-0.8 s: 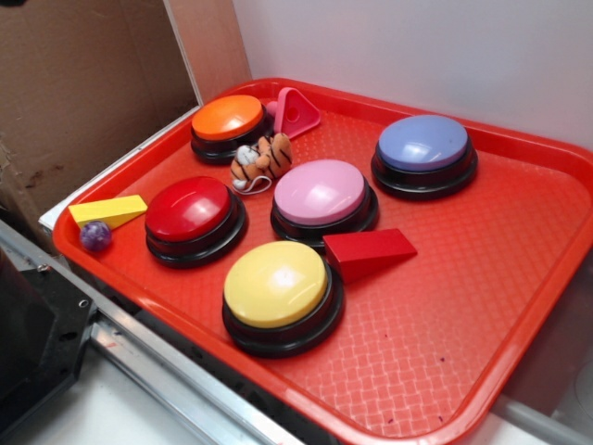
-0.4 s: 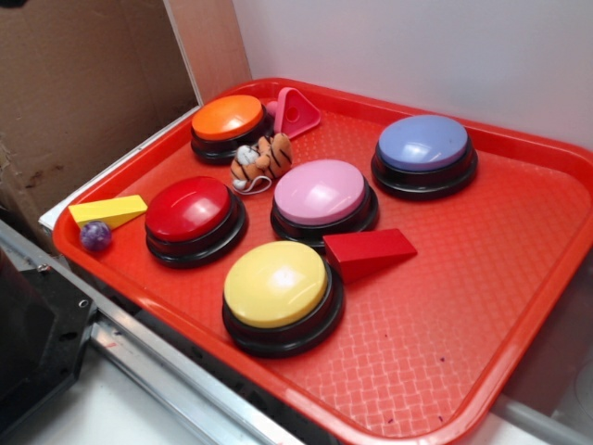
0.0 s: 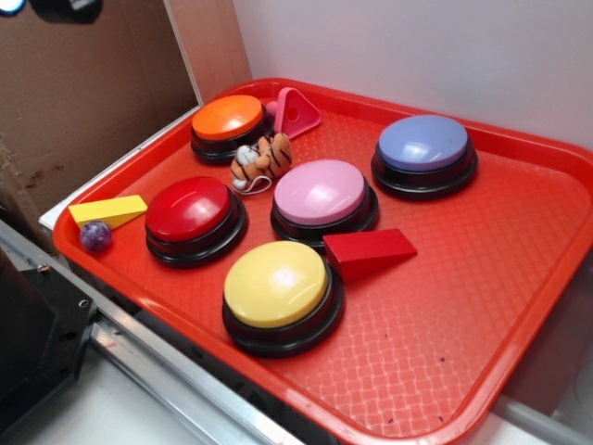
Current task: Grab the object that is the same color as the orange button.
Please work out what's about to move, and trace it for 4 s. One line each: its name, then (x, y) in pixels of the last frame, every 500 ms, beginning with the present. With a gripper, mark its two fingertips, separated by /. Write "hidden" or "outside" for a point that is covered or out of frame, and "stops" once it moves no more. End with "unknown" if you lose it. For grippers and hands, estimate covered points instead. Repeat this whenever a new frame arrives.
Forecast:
orange plush tiger: (261, 162) (261, 162) (261, 162) (261, 162) (261, 163) (259, 165) (253, 153) (247, 138) (241, 123)
robot's right gripper: (19, 15)/(79, 19) (90, 37)/(167, 23) (178, 81)/(251, 64) (238, 132)/(307, 119) (253, 155)/(320, 144) (252, 163)/(318, 154) (262, 164)/(299, 160) (270, 163)/(292, 161) (262, 131)/(282, 129)

